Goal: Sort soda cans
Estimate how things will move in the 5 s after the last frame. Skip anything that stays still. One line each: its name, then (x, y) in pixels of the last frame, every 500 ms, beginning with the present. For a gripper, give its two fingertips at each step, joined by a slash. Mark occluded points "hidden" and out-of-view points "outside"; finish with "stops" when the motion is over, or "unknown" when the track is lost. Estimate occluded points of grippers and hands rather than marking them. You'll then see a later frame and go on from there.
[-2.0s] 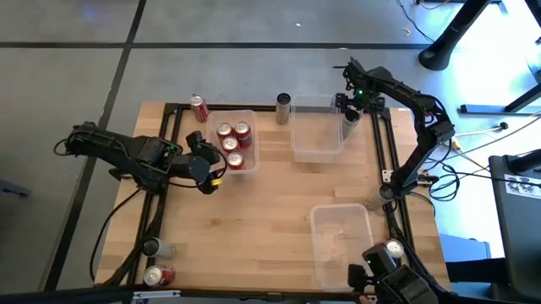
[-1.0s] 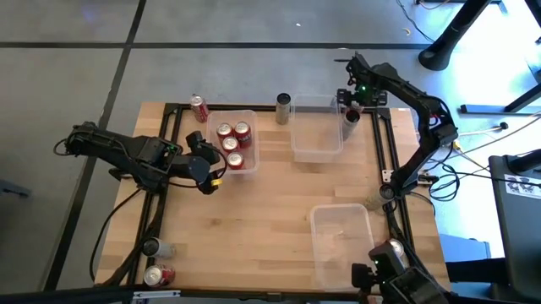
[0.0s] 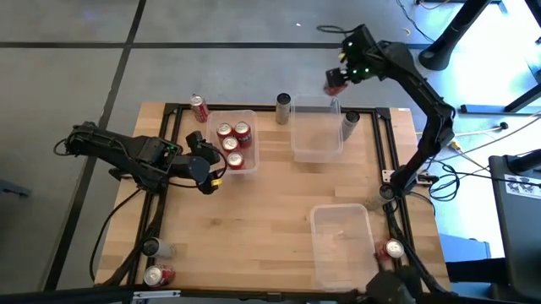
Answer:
red soda can: (336, 85) (322, 101) (320, 113) (319, 115) stops
robot's left gripper: (220, 151)/(225, 167) (220, 151)/(225, 167) (220, 151)/(225, 167) (220, 151)/(225, 167) (220, 151)/(225, 167) (220, 151)/(225, 167) (220, 151)/(225, 167) (218, 144)/(225, 160) (210, 108)/(222, 120) (195, 86)/(213, 95) (188, 86)/(208, 92)
robot's right gripper: (335, 80)/(350, 76) (323, 98)/(336, 93) (319, 109)/(331, 103) (317, 111)/(329, 105) (315, 112)/(327, 107) (314, 116)/(326, 111) (313, 117)/(329, 110) (319, 103)/(337, 94) (325, 114)/(342, 99) (314, 127)/(329, 110) (314, 131)/(329, 116)

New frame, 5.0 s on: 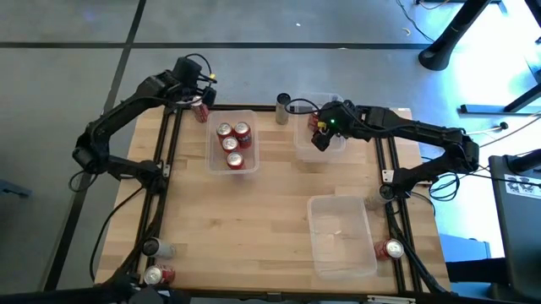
red soda can: (200, 109) (200, 109) (200, 109) (200, 109) (200, 108) (205, 96) (228, 87) (270, 97) (298, 110) (309, 121) (311, 126)
robot's left gripper: (188, 86)/(208, 92) (188, 95)/(207, 99) (185, 98)/(204, 102) (188, 103)/(206, 108) (191, 103)/(204, 108) (189, 86)/(204, 92) (216, 78)/(228, 87) (262, 89)/(269, 101) (287, 103)/(293, 115) (304, 120)/(308, 133) (304, 117)/(308, 129)
robot's right gripper: (314, 131)/(329, 116) (314, 132)/(328, 116) (311, 131)/(325, 115) (312, 135)/(326, 120) (313, 136)/(326, 121) (325, 131)/(340, 116) (336, 135)/(352, 120) (333, 135)/(347, 122) (333, 126)/(344, 114) (329, 121)/(329, 120) (324, 126)/(324, 126)

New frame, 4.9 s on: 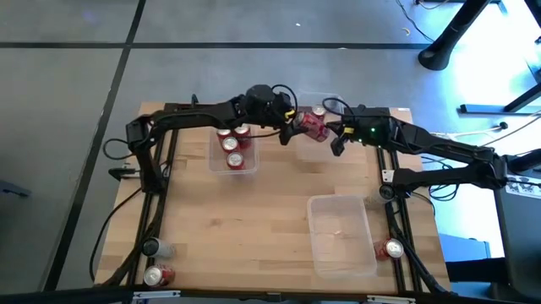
red soda can: (312, 127) (309, 124) (311, 125) (313, 126) (317, 121) (321, 115) (320, 122) (318, 128) (317, 130) (316, 132) (312, 138)
robot's left gripper: (303, 117)/(308, 130) (306, 109)/(311, 121) (309, 111)/(315, 123) (310, 118)/(316, 130) (314, 113)/(320, 126) (320, 103)/(328, 116) (316, 116)/(322, 129) (317, 118)/(322, 132) (316, 117)/(323, 134) (316, 116)/(323, 133) (310, 110)/(315, 129)
robot's right gripper: (326, 125)/(326, 125) (321, 128)/(321, 128) (346, 125)/(346, 125) (347, 128)/(348, 128) (347, 133)/(347, 133) stops

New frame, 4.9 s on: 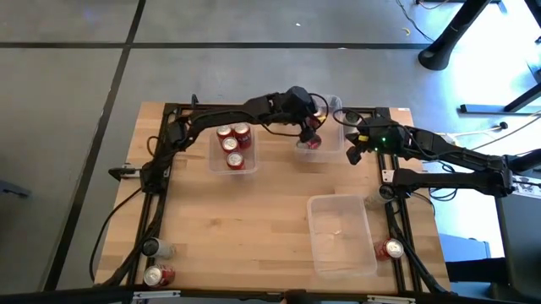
red soda can: (312, 138) (313, 140) (314, 141) (314, 142) (314, 143) (314, 143) (310, 145) (307, 147) (306, 148) (304, 149) (304, 154)
clear plastic bin: (319, 128) (318, 128) (318, 128) (318, 128) (318, 128) (318, 129) (315, 133) (312, 136) (311, 137) (309, 138) (312, 141)
robot's left gripper: (311, 109)/(318, 127) (306, 113)/(310, 132) (301, 117)/(304, 138) (277, 130)/(281, 149) (268, 127)/(275, 144) (267, 138)/(273, 156) (266, 141)/(271, 159) stops
robot's right gripper: (346, 136)/(347, 136) (346, 137)/(346, 137) (344, 135)/(344, 135) (332, 134)/(333, 133) (321, 127)/(326, 114) (326, 139)/(326, 128) (315, 154)/(314, 143) (296, 159)/(294, 147) (305, 145)/(304, 132) (306, 155)/(300, 135) (310, 165)/(304, 146)

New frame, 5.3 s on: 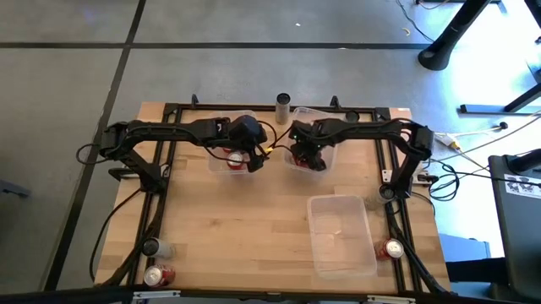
red soda can: (304, 155) (302, 150) (301, 151) (306, 150) (307, 137) (294, 142) (271, 175) (258, 191) (256, 192) (252, 190) (232, 199)
clear plastic bin: (341, 236) (341, 236) (341, 236) (341, 236) (341, 236) (341, 236) (341, 236) (343, 229) (347, 215) stops
robot's left gripper: (263, 141)/(268, 159) (265, 140)/(269, 158) (265, 140)/(269, 158) (265, 140)/(269, 158) (264, 140)/(270, 158) (264, 148)/(269, 166) (248, 153)/(253, 173) (236, 157)/(244, 176) (236, 156)/(245, 176) (236, 156)/(244, 176) (214, 154)/(222, 172)
robot's right gripper: (310, 164)/(304, 146) (305, 157)/(301, 138) (305, 160)/(303, 142) (303, 155)/(304, 140) (303, 140)/(306, 124) (286, 154)/(288, 137) (261, 183)/(263, 165) (247, 197)/(249, 179) (247, 199)/(250, 181) (247, 192)/(250, 174) (219, 205)/(222, 186)

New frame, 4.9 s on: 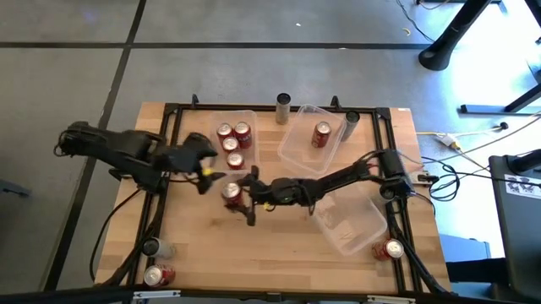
red soda can: (234, 198) (226, 204) (225, 207) (228, 208) (229, 209) (230, 210) (231, 210) (231, 210) (237, 205) (267, 183) (306, 158)
robot's left gripper: (219, 155)/(227, 174) (211, 155)/(219, 174) (215, 159)/(222, 178) (215, 159)/(222, 179) (214, 159)/(222, 178) (207, 158)/(216, 177) (202, 159)/(211, 177) (203, 159)/(212, 178) (203, 159)/(212, 178) (203, 159)/(212, 178) (210, 158)/(218, 177)
robot's right gripper: (224, 202)/(227, 184) (214, 211)/(217, 194) (218, 213)/(220, 197) (218, 216)/(221, 195) (223, 209)/(226, 188) (221, 210)/(225, 190) (222, 212)/(226, 192) (223, 214)/(227, 195) (225, 210)/(228, 193) (251, 182)/(256, 164) (293, 144)/(303, 129)

